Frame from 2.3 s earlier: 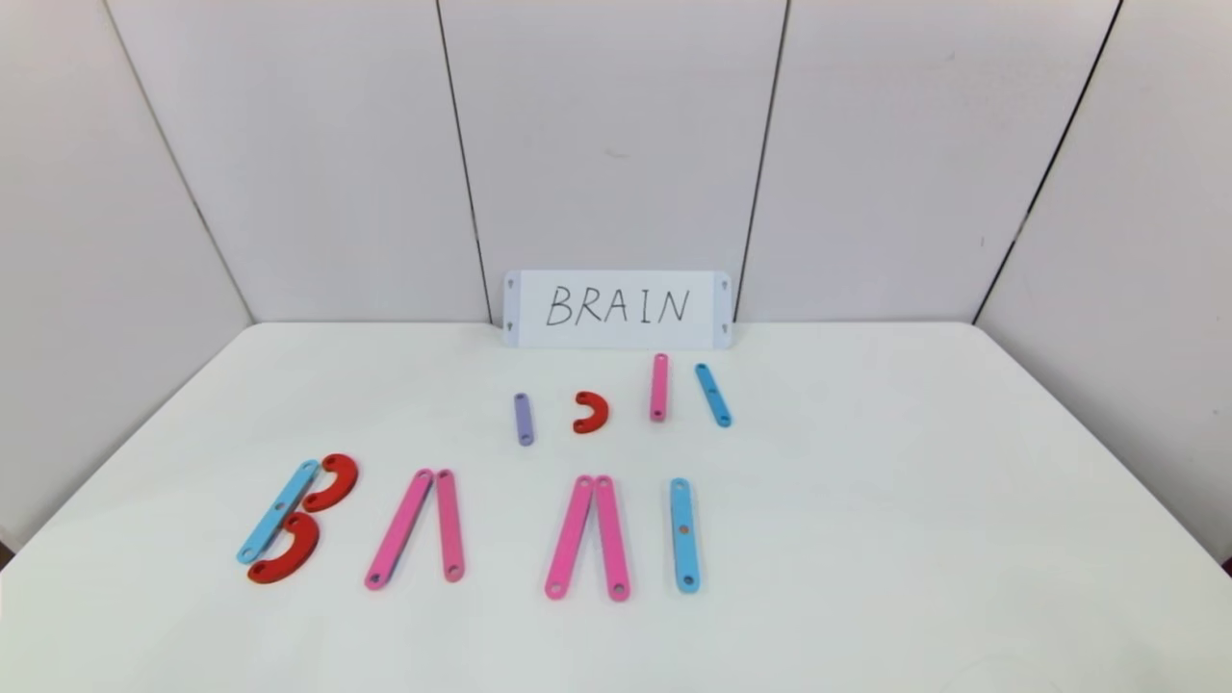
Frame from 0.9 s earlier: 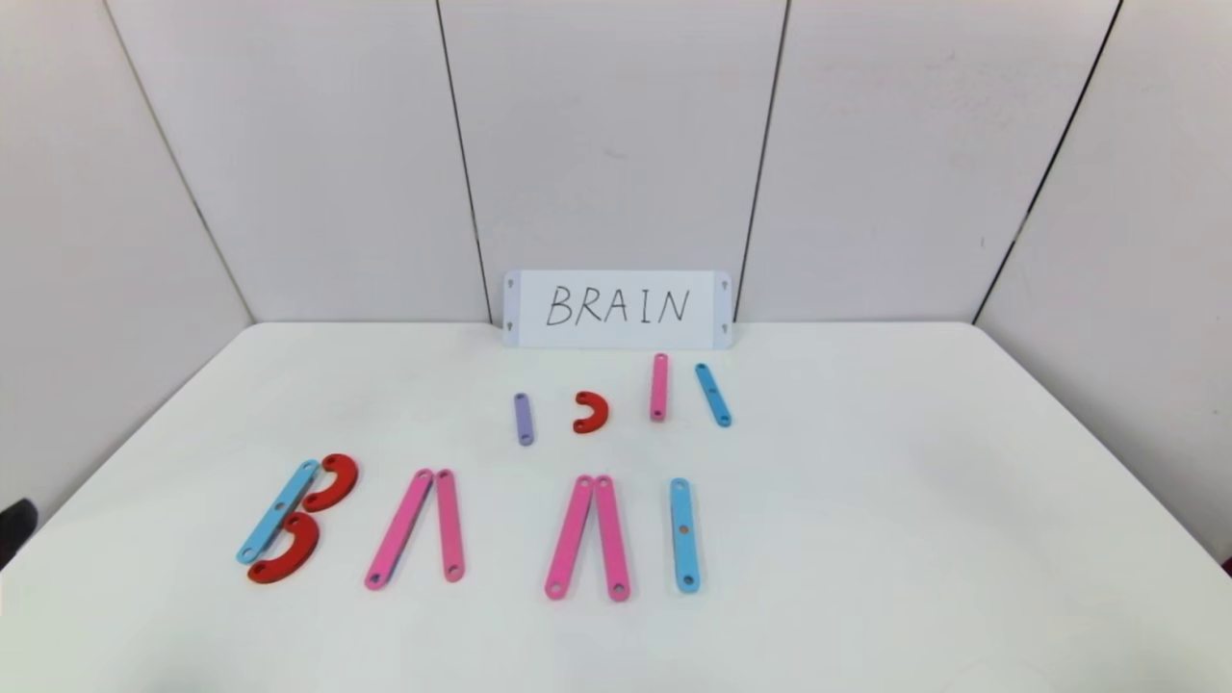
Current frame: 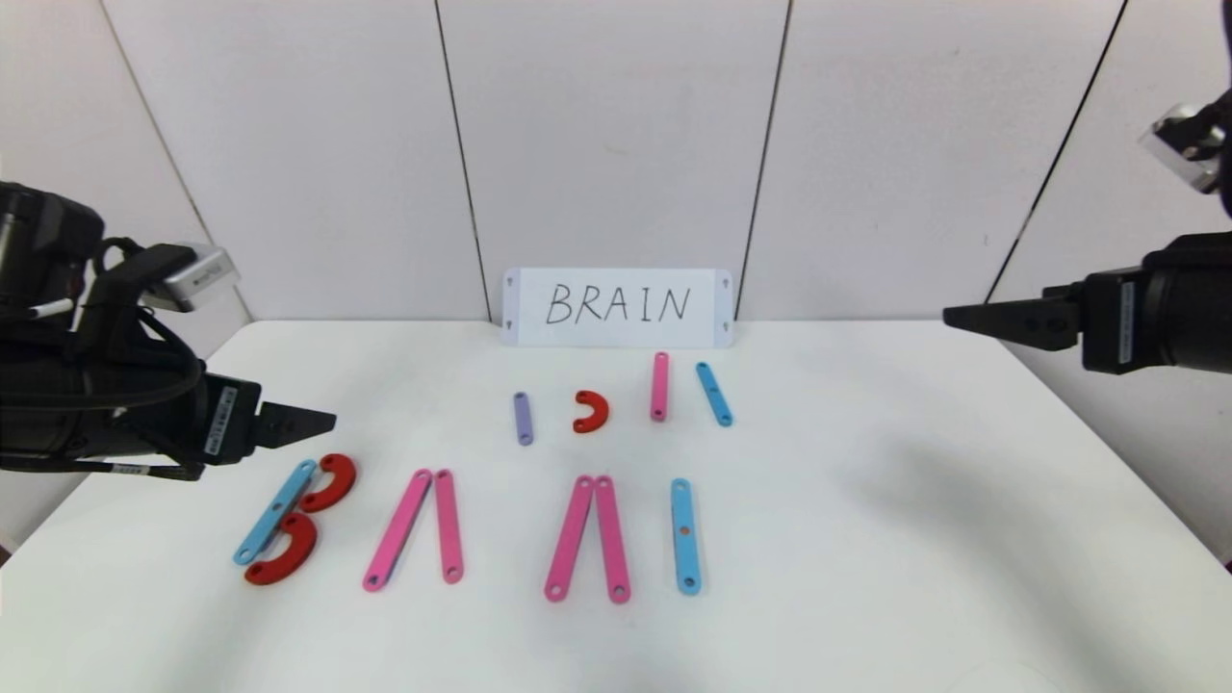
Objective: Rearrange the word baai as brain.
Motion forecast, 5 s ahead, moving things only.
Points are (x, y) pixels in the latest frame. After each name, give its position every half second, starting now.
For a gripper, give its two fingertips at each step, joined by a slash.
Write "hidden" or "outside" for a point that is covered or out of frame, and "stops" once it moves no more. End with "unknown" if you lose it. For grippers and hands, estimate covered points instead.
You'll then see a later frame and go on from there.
thick pink strip: (398, 529) (398, 529) (398, 529) (393, 529) (387, 528) (381, 524) (384, 479) (381, 414) (379, 377) (384, 389) (381, 398)
robot's left gripper: (239, 405)/(332, 426) (297, 472)/(379, 498) (326, 507)/(403, 535) (337, 508)/(416, 533) (350, 517)/(412, 536) (377, 523)/(389, 527) (381, 498)/(392, 501) (376, 397)/(387, 398) (371, 378)/(382, 378) (382, 392)/(392, 393) (378, 396)/(405, 397)
robot's right gripper: (947, 317)/(1037, 304) (884, 362)/(963, 346) (865, 387)/(942, 368) (867, 393)/(944, 374) (866, 392)/(943, 373) (863, 397)/(939, 377) (860, 401)/(936, 380) (857, 410)/(932, 387) (848, 422)/(922, 397) stops

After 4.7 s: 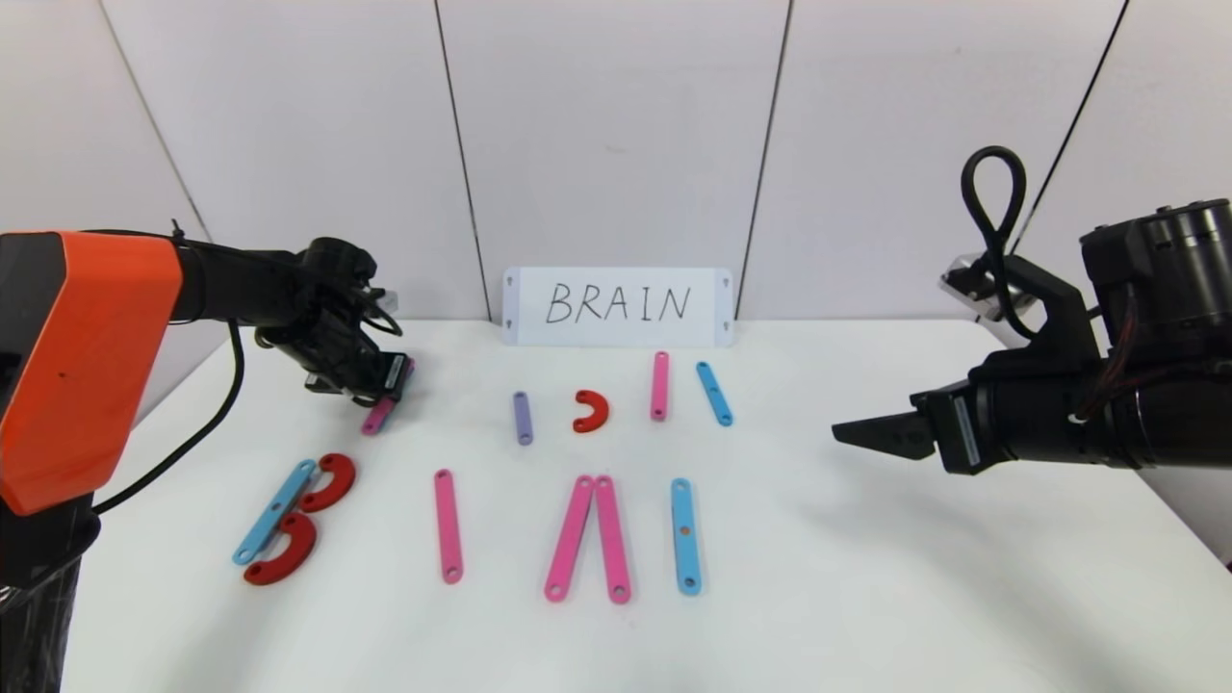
robot's left gripper: (384, 396)/(396, 397) (366, 394)/(417, 398) (359, 388)/(427, 394) (351, 401)/(429, 402) (359, 460)/(452, 456) (384, 495)/(477, 489) (384, 514)/(477, 508) (391, 520)/(482, 515) (419, 522)/(459, 520) (433, 522)/(446, 522) (438, 492)/(450, 491)
robot's right gripper: (848, 426)/(922, 400) (848, 426)/(922, 400) (847, 430)/(921, 404) (847, 431)/(921, 405) (849, 431)/(924, 406) (849, 432)/(924, 407) (848, 434)/(922, 409) (848, 432)/(922, 408) (847, 433)/(922, 409) (847, 433)/(921, 409) (866, 399)/(932, 384)

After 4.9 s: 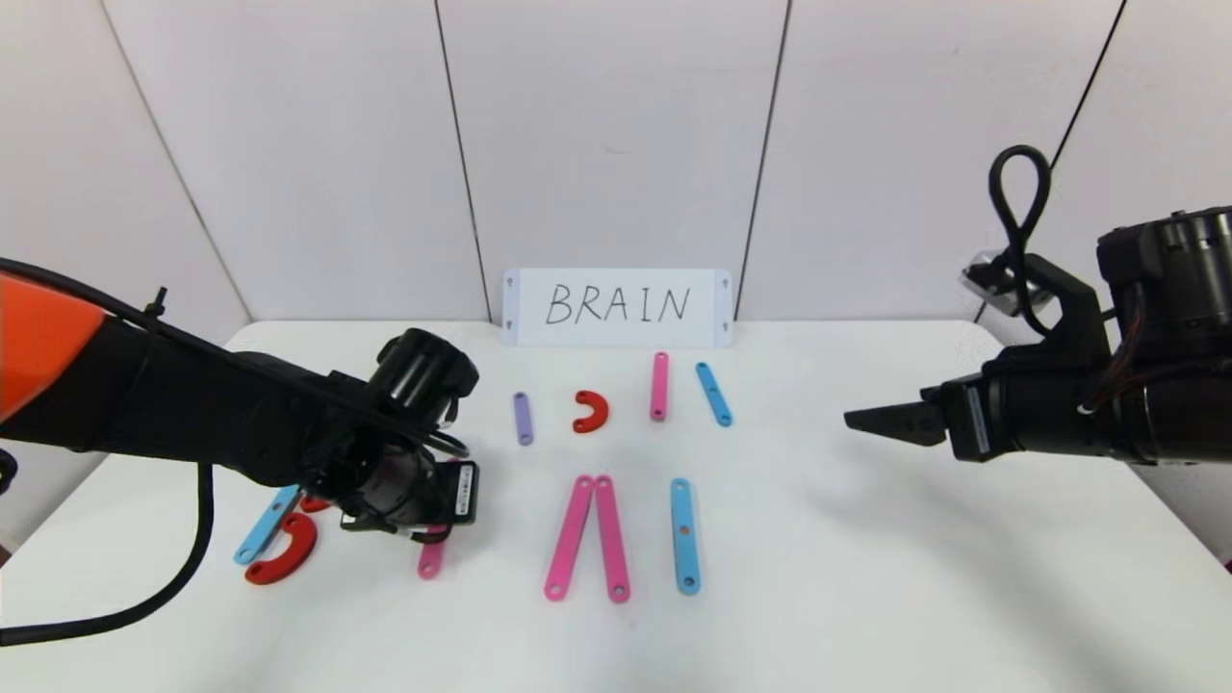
thin pink strip: (441, 522) (461, 457) (496, 405) (550, 398) (605, 404) (631, 403) (634, 410) stops
robot's left gripper: (434, 506)/(447, 505) (453, 434)/(465, 434) (491, 387)/(503, 387) (549, 385)/(560, 386) (606, 390)/(616, 390) (626, 388)/(636, 387) (626, 399)/(636, 398) (618, 404)/(647, 402) (599, 402)/(670, 397) (594, 396)/(667, 392) (564, 375)/(642, 370)
robot's right gripper: (861, 409)/(931, 391) (883, 390)/(947, 380) (898, 385)/(958, 378) (902, 384)/(963, 378) stops

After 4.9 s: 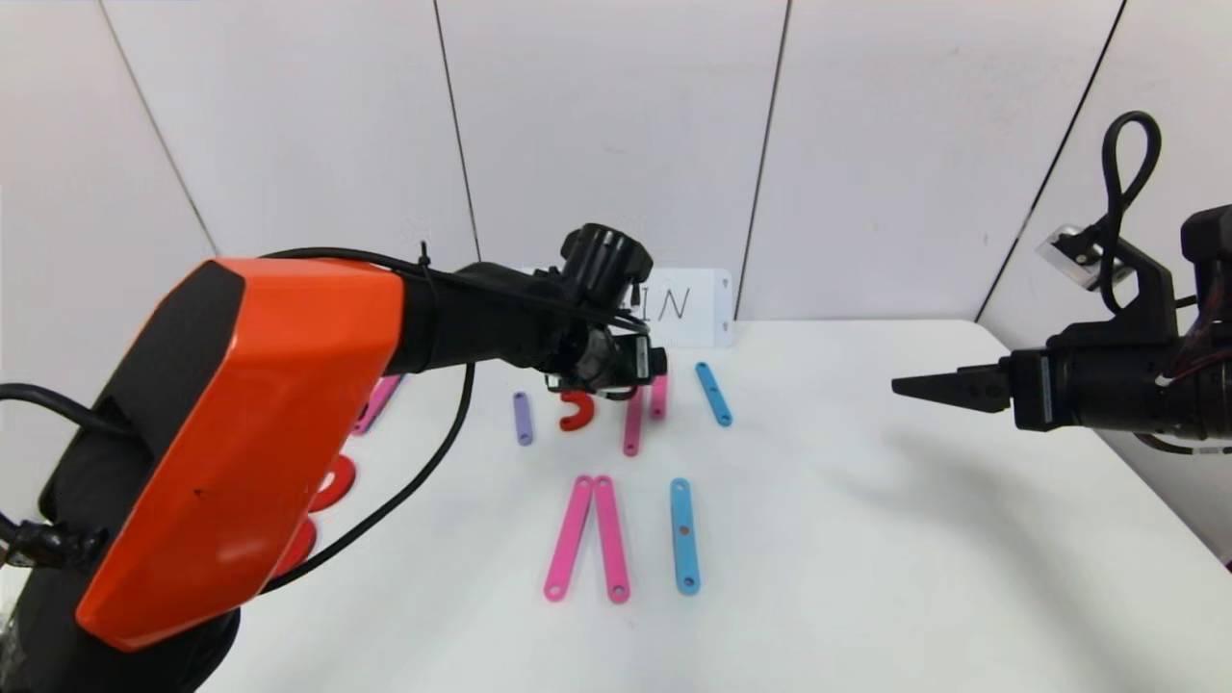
thick pink strip: (377, 398) (377, 398) (377, 398) (377, 398) (377, 398) (378, 398) (381, 398) (376, 420) (370, 444) (368, 473) (381, 508)
robot's left gripper: (575, 375)/(652, 369) (464, 358)/(544, 354) (374, 353)/(450, 352) (343, 374)/(417, 373) (342, 397)/(412, 394) (358, 403)/(401, 401) (376, 403)/(386, 403) (369, 391)/(380, 391) (370, 418)/(382, 418) (360, 480)/(374, 481) (381, 510)/(395, 511)
robot's right gripper: (909, 382)/(970, 375) (901, 386)/(962, 378) (893, 392)/(953, 384) (890, 394)/(950, 387) (886, 399)/(946, 390) stops

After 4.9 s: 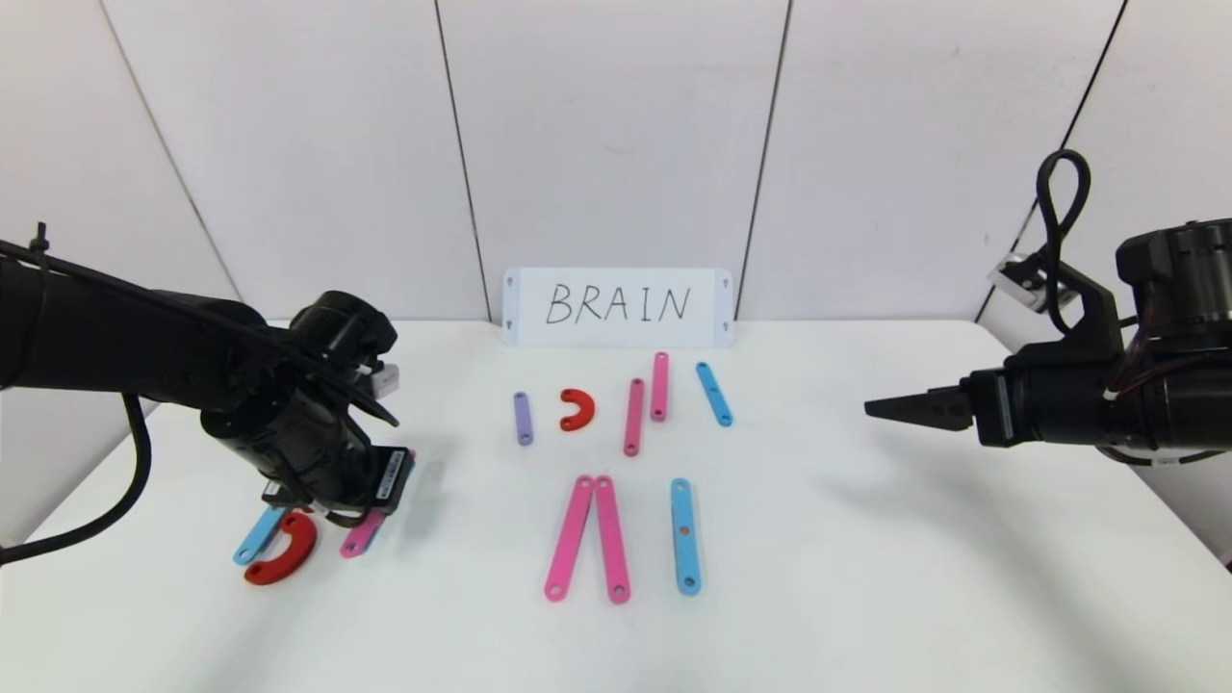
thick pink strip: (377, 504) (390, 517) stops
robot's left gripper: (374, 506)/(387, 507) (383, 519)/(397, 520) (374, 519)/(412, 521) (356, 505)/(445, 510) (384, 431)/(473, 434) (440, 381)/(525, 388) (497, 376)/(576, 382) (532, 383)/(606, 387) (535, 390)/(607, 395) (543, 396)/(600, 400) (566, 401)/(577, 401)

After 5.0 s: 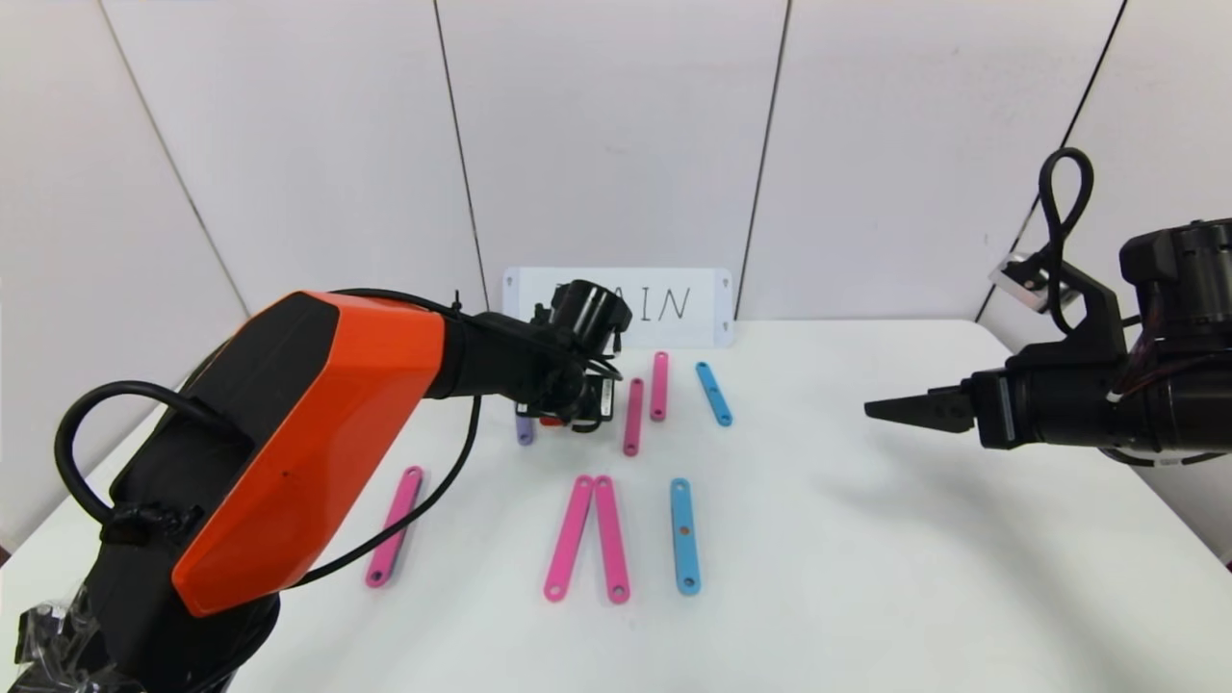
red curved piece: (556, 408) (556, 408) (501, 416) (454, 423) (431, 429) (408, 435) stops
robot's left gripper: (566, 401)/(577, 401) (567, 400)/(577, 400) (568, 388)/(578, 388) (571, 379)/(573, 379) (564, 385)/(566, 386) (523, 377)/(562, 377) (438, 398)/(515, 374) (396, 396)/(470, 362) (395, 417)/(466, 379) (392, 432)/(461, 392) (391, 440)/(460, 401)

